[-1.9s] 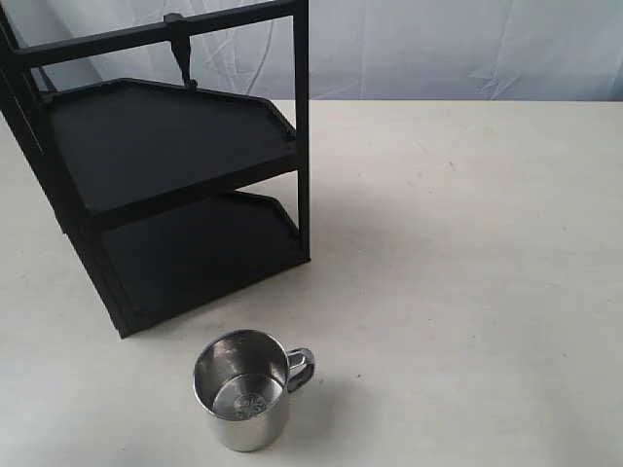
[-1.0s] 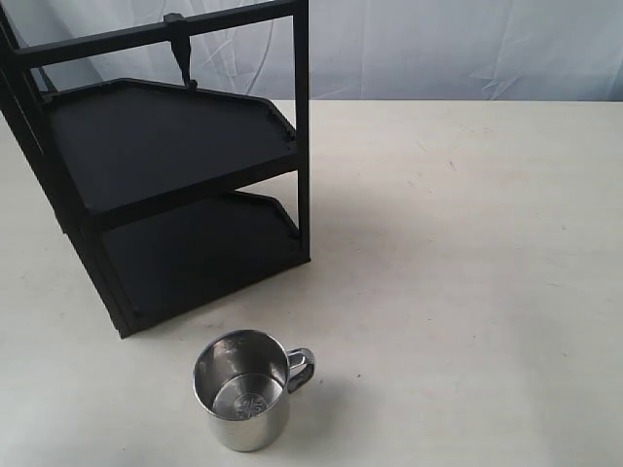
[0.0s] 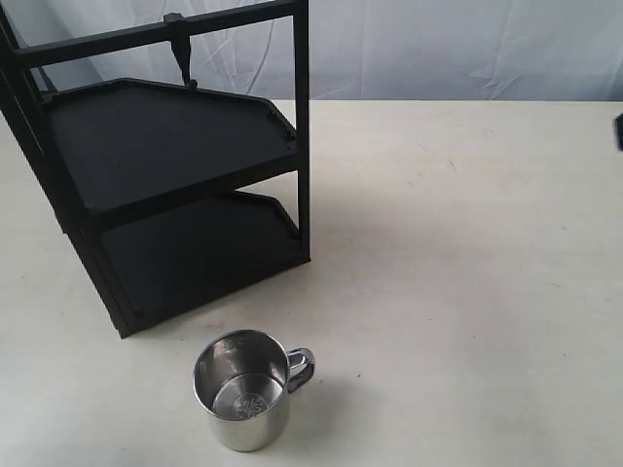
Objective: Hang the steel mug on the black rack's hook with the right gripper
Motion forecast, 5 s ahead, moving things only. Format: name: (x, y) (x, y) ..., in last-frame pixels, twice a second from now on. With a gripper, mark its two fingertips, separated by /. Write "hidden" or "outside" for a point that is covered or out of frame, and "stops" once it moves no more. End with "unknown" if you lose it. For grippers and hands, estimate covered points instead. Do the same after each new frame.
steel mug: (247, 388) (247, 388) (247, 388) (245, 387) (245, 386) (245, 386) (245, 386) (245, 386) (251, 379) (249, 382) (150, 342)
robot's right gripper: outside (417, 360)/(417, 360) (338, 396)/(338, 396) (301, 358)/(301, 358) (295, 319)/(295, 319) (329, 302)/(329, 302) (254, 318)/(255, 318) (165, 424)/(209, 366) (208, 439)/(243, 389) (227, 417)/(231, 410) (132, 380)/(135, 375)

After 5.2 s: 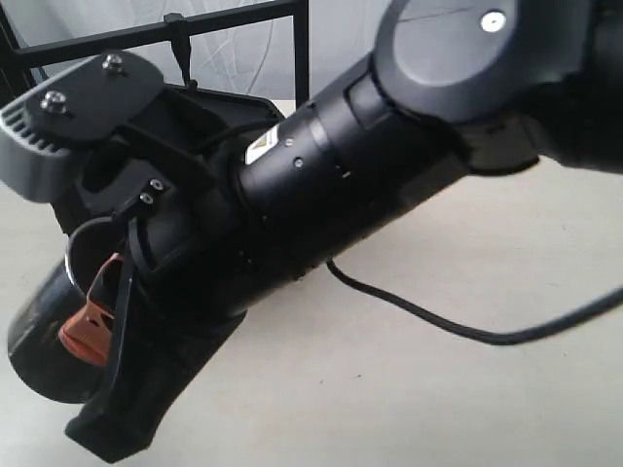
steel mug: (86, 311) (109, 249) (102, 258) (167, 179) (170, 197) (162, 187) (162, 166) (168, 153) (173, 140) (174, 135) (176, 130)
robot's right gripper: (69, 346)/(72, 341) (89, 293)/(93, 289) (58, 354)/(60, 346) (185, 253)/(186, 247) (184, 284)/(183, 278) (189, 253)/(189, 247) (190, 267)/(188, 261) (198, 183)/(196, 177) (203, 183)/(202, 179) (208, 188)/(207, 184) (201, 165)/(201, 161)

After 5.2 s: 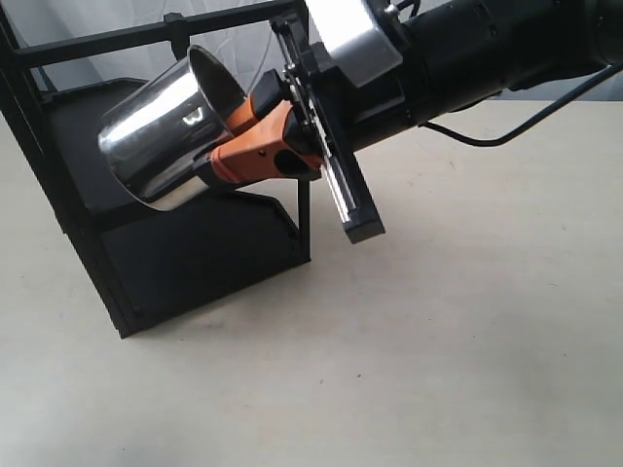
steel mug: (176, 128) (178, 136) (181, 138) (185, 135) (190, 133) (190, 132) (189, 133) (189, 135) (190, 136) (202, 143) (221, 152)
robot's right gripper: (201, 166)/(200, 162) (207, 176)/(206, 172) (212, 177)/(211, 173) (220, 172)/(219, 169) (229, 180)/(228, 174) (224, 182)/(223, 173) (226, 186)/(224, 176) (227, 188)/(225, 179) (227, 189)/(225, 179) (246, 221)/(242, 189) (251, 232)/(246, 188)

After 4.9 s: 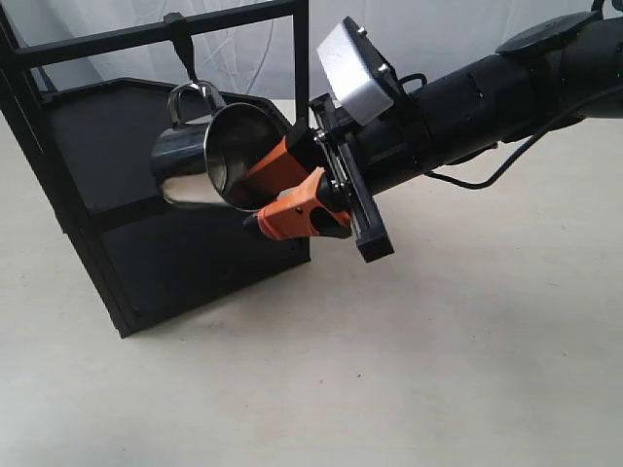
robot's right gripper: (251, 231)/(246, 188) (251, 233)/(247, 188) (257, 231)/(251, 183) (287, 193)/(282, 147) (396, 134)/(396, 134) (461, 49)/(461, 49) outside outside outside outside outside

